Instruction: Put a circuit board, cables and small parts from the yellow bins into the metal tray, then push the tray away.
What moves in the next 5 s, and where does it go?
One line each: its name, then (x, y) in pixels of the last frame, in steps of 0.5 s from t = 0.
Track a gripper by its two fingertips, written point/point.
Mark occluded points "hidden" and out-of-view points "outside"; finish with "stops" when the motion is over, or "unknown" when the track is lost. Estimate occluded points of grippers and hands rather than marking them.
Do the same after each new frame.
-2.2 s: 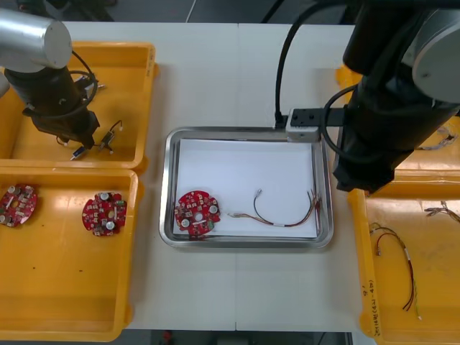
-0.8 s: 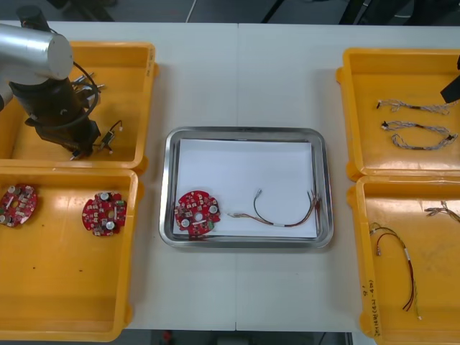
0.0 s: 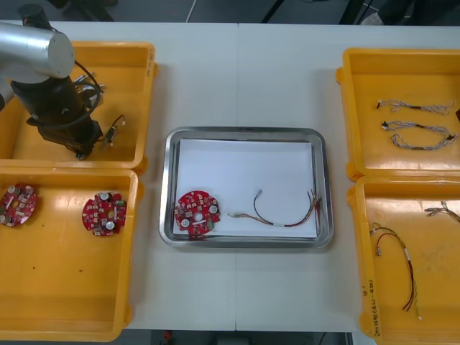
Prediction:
blue solenoid with wire: (80, 150) (71, 140) (61, 127) (56, 112) (70, 97) (125, 94) (168, 121) (187, 146) (194, 159) (196, 165) (199, 166)
left gripper: (77, 154)/(85, 156) (68, 141)/(76, 144) (57, 128)/(65, 131) (51, 114)/(60, 117) (64, 99)/(74, 101) (118, 97)/(129, 98) (161, 125)/(172, 125) (180, 149)/(190, 149) (187, 162)/(198, 162) (190, 167)/(200, 167) (187, 168)/(204, 167)
right gripper: (457, 114)/(459, 134) (456, 122)/(459, 143) outside (454, 98)/(459, 122) (449, 92)/(459, 117) (433, 102)/(451, 125) (434, 111)/(448, 135) (424, 120)/(436, 143) (415, 131)/(426, 153) (412, 134)/(423, 155) (409, 133)/(419, 155)

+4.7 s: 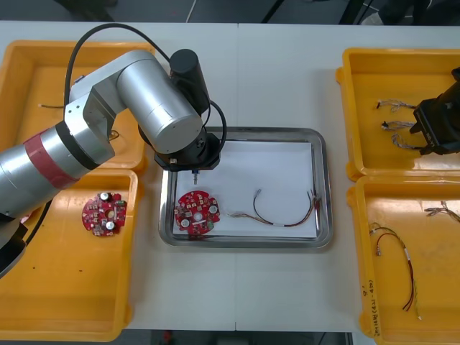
grey cable bundle: (425, 144) (425, 144) (424, 143) (424, 142) (428, 144) (450, 127) hidden (459, 69) (455, 66) (424, 102) (376, 118)
left gripper: (190, 169)/(201, 169) (185, 167)/(206, 167) (178, 164)/(208, 162) (159, 151)/(190, 147) (124, 130)/(154, 119) (94, 112)/(123, 96) (85, 112)/(107, 90) (83, 113)/(100, 91) (84, 121)/(99, 98) (87, 132)/(100, 109) (93, 140)/(106, 118)
right gripper: (411, 132)/(422, 153) (408, 134)/(418, 155) (408, 137)/(414, 153) (410, 142)/(414, 148) (416, 143)/(420, 148) outside outside outside outside (433, 110)/(436, 116) (388, 115)/(392, 120)

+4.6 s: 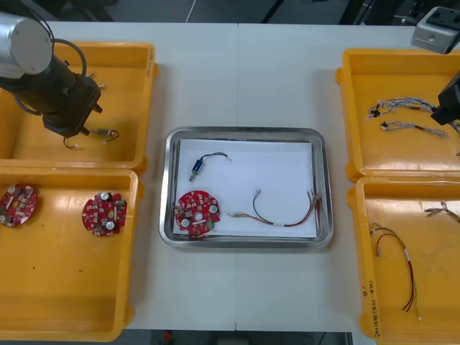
gold solenoid with wire: (105, 133) (105, 133) (105, 133) (104, 136) (102, 141) (94, 143) (89, 139) (98, 130) (105, 124) (106, 119) (106, 116)
grey cable bundle: (417, 111) (365, 120) (314, 128) (297, 139) (289, 151) (280, 155) (275, 158) (276, 163) (276, 158) stops
left gripper: (88, 134)/(101, 111) (94, 142)/(108, 120) (101, 149)/(114, 128) (101, 150)/(113, 133) (100, 149)/(109, 137) (94, 148)/(102, 140) (91, 145)/(101, 137) (101, 136)/(112, 128) (108, 131)/(120, 123) (110, 126)/(121, 118) (110, 124)/(121, 116)
right gripper: (433, 110)/(436, 116) (376, 116)/(380, 121) (320, 122)/(325, 127) (301, 132)/(305, 138) (291, 144)/(295, 150) (281, 148)/(285, 153) (277, 152)/(280, 158) (278, 156)/(282, 166) (277, 150)/(284, 170) (280, 152)/(289, 173) (316, 138)/(324, 161)

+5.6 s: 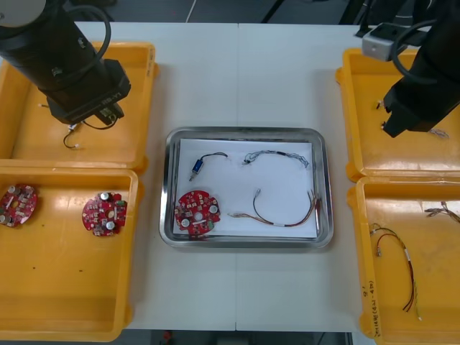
gold solenoid with wire: (106, 116) (123, 127) (169, 133) (198, 148) (210, 160) (211, 165) (212, 169) stops
left gripper: (110, 124)/(121, 116) (126, 134)/(138, 129) (171, 138)/(183, 133) (196, 152)/(207, 148) (206, 163)/(217, 160) (207, 167)/(218, 165) (208, 170)/(219, 168) (204, 171)/(222, 168) (198, 171)/(226, 166) (190, 161)/(219, 155) (143, 143)/(174, 135)
right gripper: (385, 106)/(390, 133) (458, 117)/(459, 137) outside outside outside outside outside outside outside outside outside

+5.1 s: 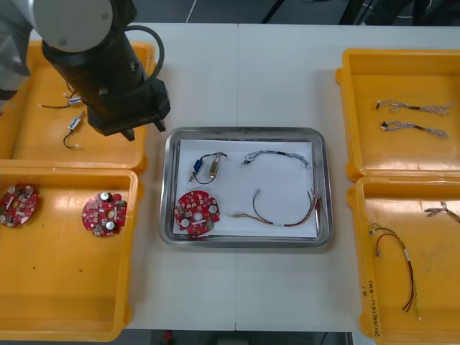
left gripper: (132, 139)/(163, 130) (98, 137)/(131, 128) (63, 143)/(97, 136) (24, 164)/(60, 158) (3, 179)/(29, 175) (0, 188)/(21, 185) stops
right gripper: outside outside outside (379, 171)/(418, 177) (323, 193)/(360, 202) (278, 219)/(303, 233) (259, 231)/(274, 251) (251, 235)/(261, 258) (248, 235)/(256, 260) (246, 235)/(251, 261) (242, 233)/(247, 258)

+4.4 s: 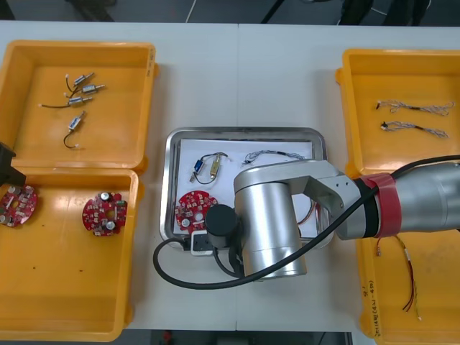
blue solenoid with wire: (201, 165) (201, 165) (201, 165) (201, 165) (201, 165) (202, 166) (202, 166) (204, 162) (207, 159) (206, 147) (209, 129)
gold solenoid with wire: (212, 170) (212, 170) (212, 170) (212, 170) (212, 170) (212, 173) (213, 172) (215, 169) (217, 165) (217, 153) (221, 142)
metal tray lined with white paper: (246, 188) (246, 188) (246, 188) (246, 188) (246, 188) (246, 189) (247, 189) (249, 185) (251, 181) (251, 168) (252, 150)
round red circuit board: (197, 213) (197, 213) (197, 213) (197, 213) (197, 213) (197, 214) (198, 214) (200, 210) (203, 206) (203, 194) (205, 173)
red and black cable: (279, 213) (279, 213) (279, 213) (279, 213) (279, 213) (279, 215) (279, 215) (281, 211) (283, 207) (283, 193) (284, 175)
right gripper: (247, 236)/(252, 262) (242, 233)/(248, 259) (240, 232)/(245, 257) (239, 234)/(244, 256) (240, 237)/(244, 254) (242, 243)/(244, 252) (243, 243)/(244, 250) (245, 240)/(246, 246) (247, 236)/(248, 241) (247, 221)/(249, 227) (248, 200)/(249, 206)

